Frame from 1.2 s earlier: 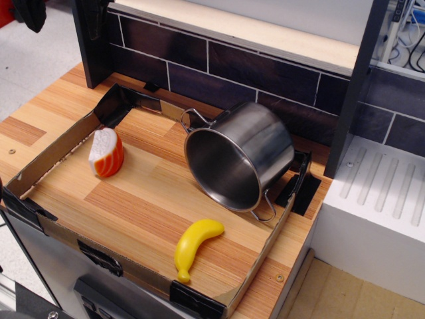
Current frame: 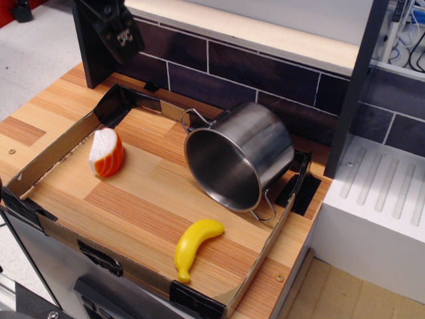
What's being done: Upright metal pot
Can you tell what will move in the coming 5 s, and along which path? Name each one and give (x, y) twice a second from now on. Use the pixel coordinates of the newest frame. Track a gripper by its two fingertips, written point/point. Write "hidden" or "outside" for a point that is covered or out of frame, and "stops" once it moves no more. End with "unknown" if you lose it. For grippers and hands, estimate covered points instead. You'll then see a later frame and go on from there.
metal pot: (238, 157) (238, 157) (238, 157) (238, 157) (239, 156) (241, 161) (228, 150) (207, 142) (190, 142) (182, 151) (179, 160)
black robot gripper: (141, 50)/(130, 13) (179, 97)/(175, 47) (207, 136)/(211, 78) (219, 150)/(225, 100) (219, 146)/(225, 112) (218, 138)/(223, 120) (199, 127)/(196, 115) (175, 122)/(169, 112) (157, 124)/(150, 114) (155, 131)/(140, 114) (160, 135)/(135, 107)

